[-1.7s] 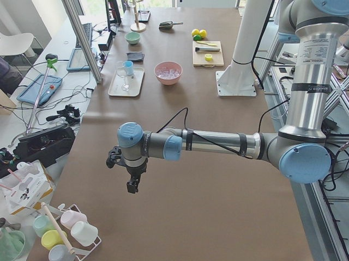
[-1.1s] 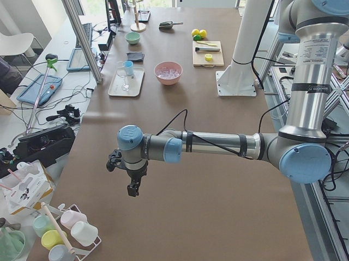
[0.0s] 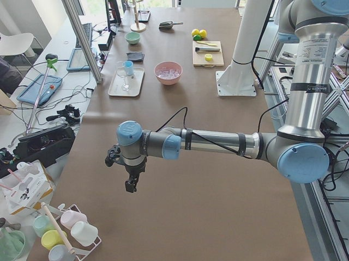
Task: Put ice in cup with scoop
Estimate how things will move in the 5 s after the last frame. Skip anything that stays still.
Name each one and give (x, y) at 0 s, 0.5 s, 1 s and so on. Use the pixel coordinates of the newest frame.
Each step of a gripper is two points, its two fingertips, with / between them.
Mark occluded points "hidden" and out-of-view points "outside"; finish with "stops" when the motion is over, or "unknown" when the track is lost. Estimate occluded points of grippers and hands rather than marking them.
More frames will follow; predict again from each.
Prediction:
robot's left gripper: (134, 190)/(142, 172) (133, 184)/(142, 167) (135, 158)/(147, 146) (141, 134)/(154, 126) (147, 119)/(161, 115) (159, 105)/(172, 104) (162, 101)/(175, 101) (164, 96)/(177, 97) (165, 93)/(177, 95) (165, 93)/(177, 93) (165, 90)/(178, 90)
robot's right gripper: (180, 9)/(181, 5) (180, 15)/(181, 11) (179, 22)/(181, 18) (179, 26)/(181, 21) (179, 28)/(180, 24) (179, 30)/(181, 26) (180, 30)/(180, 28) (180, 30)/(180, 29) (179, 30)/(179, 29) (177, 29)/(177, 28) (175, 26)/(173, 25)

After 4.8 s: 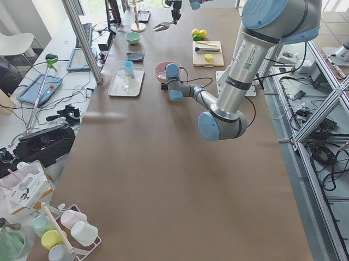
metal scoop: (163, 26) (165, 27) (166, 27) (168, 28) (167, 37) (167, 45) (167, 48) (168, 52) (169, 55) (171, 57) (170, 60)
robot's right gripper: (176, 28)/(175, 27) (176, 23)/(174, 22) (179, 20)/(177, 19) (178, 24)/(176, 23) (176, 30)/(173, 30) (175, 33)/(172, 32) (175, 37)/(173, 36) (174, 41)/(172, 40) (174, 43)/(171, 43) (175, 45)/(173, 45) (176, 48)/(173, 47)

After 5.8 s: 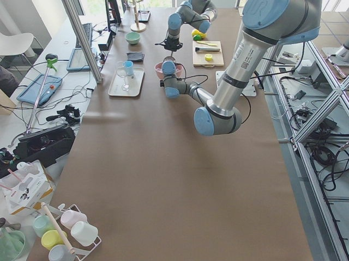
metal scoop: (168, 62) (168, 63) (167, 64) (167, 65) (166, 64) (165, 64) (165, 63) (165, 62) (165, 60) (162, 58) (157, 54)
clear ice cube: hidden hidden (161, 72) (159, 87) (158, 94) stops
clear ice cube: hidden hidden hidden (159, 70) (157, 74) (153, 80) (150, 87) stops

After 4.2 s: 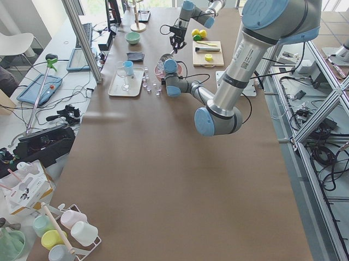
metal scoop: (165, 60) (160, 56) (154, 52) (146, 49) (141, 49) (138, 51) (136, 53) (135, 53) (135, 53) (135, 52) (142, 41)
robot's left gripper: (166, 85)/(178, 84) (166, 86)/(178, 85) (167, 88)/(179, 86) (165, 91)/(178, 88) (159, 96)/(171, 89) (152, 108)/(162, 98) (145, 122)/(154, 111) (136, 141)/(143, 126) (131, 167)/(138, 150) (132, 187)/(138, 167) (134, 191)/(139, 171)
robot's right gripper: (176, 56)/(174, 54) (173, 53)/(171, 51) (167, 49)/(165, 48) (160, 47)/(158, 45) (154, 47)/(152, 46) (151, 48)/(149, 46) (150, 49)/(148, 48) (149, 47)/(148, 46) (148, 46)/(147, 44) (148, 45)/(147, 44) (152, 35)/(151, 34)

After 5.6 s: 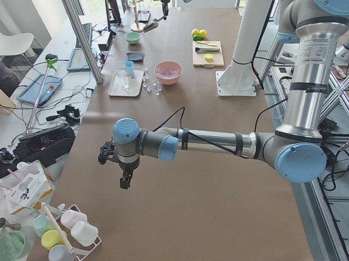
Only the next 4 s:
metal scoop: (153, 25) (161, 24) (166, 23) (168, 25) (169, 27) stops
robot's left gripper: (128, 186)/(134, 167) (133, 183)/(139, 165) (139, 185)/(144, 166) stops
robot's right gripper: (167, 23)/(166, 21) (175, 23)/(175, 21) (179, 24)/(179, 23) (179, 25)/(179, 24) (180, 26)/(180, 25) (181, 26)/(180, 22) (181, 18)/(180, 15) (185, 9)/(184, 5) (186, 7)/(185, 3)

